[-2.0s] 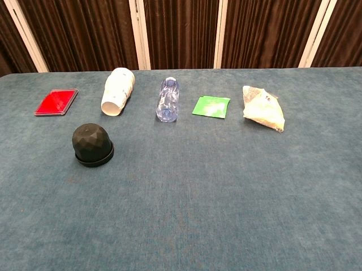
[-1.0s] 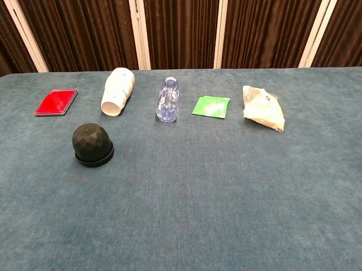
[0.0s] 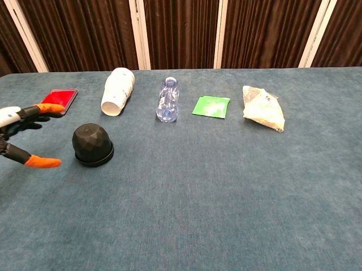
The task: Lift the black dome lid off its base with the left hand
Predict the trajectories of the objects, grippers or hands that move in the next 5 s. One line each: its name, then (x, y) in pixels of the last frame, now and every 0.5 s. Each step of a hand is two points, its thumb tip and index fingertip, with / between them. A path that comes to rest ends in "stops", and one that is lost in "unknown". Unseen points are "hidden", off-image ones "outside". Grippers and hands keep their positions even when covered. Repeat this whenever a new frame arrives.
black dome lid: (92, 142) (92, 142) (92, 142) (93, 142) (94, 141) (92, 141) (88, 136) (88, 118) (91, 74) (66, 35) (56, 10)
black round base: (94, 152) (94, 152) (94, 152) (96, 152) (95, 151) (94, 151) (91, 146) (92, 128) (98, 86) (74, 50) (63, 20)
left hand: (59, 163)/(63, 108) (76, 165)/(79, 113) (85, 171)/(87, 121) (96, 174)/(97, 123) (96, 167)/(97, 122) (93, 164)/(93, 122) (89, 159)/(86, 117) (90, 143)/(82, 99) (93, 105)/(79, 51) (68, 69)/(46, 13) (53, 37)/(29, 2)

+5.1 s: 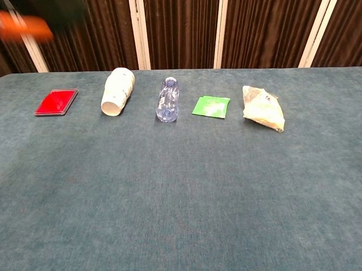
black dome lid: (54, 5) (22, 86) hidden (12, 71) (53, 109) (67, 127) (77, 139) (79, 142) (81, 145) stops
black round base: (61, 15) (27, 97) hidden (18, 83) (59, 120) (71, 136) (80, 150) (82, 153) stops
left hand: (50, 31)/(25, 0) (23, 113)/(8, 66) (29, 11)/(6, 0) (11, 102)/(0, 50) (56, 134)/(41, 92) (68, 150)/(58, 110) (76, 162)/(70, 121) (76, 167)/(74, 124) (74, 172)/(76, 123) (69, 158)/(70, 108) (86, 154)/(86, 106)

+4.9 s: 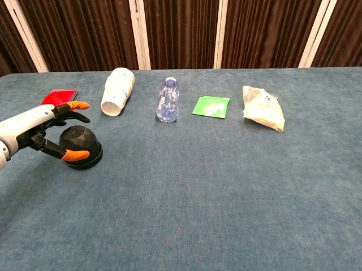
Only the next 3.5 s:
black dome lid: (80, 145) (80, 145) (83, 144) (85, 135) (113, 132) (136, 139) (135, 144) (135, 144)
left hand: (88, 154)/(88, 106) (79, 153)/(79, 107) (77, 151)/(78, 111) (76, 141)/(80, 105) (106, 139)/(109, 105) (130, 149)/(134, 113) (114, 154)/(119, 101) (52, 102)/(61, 38)

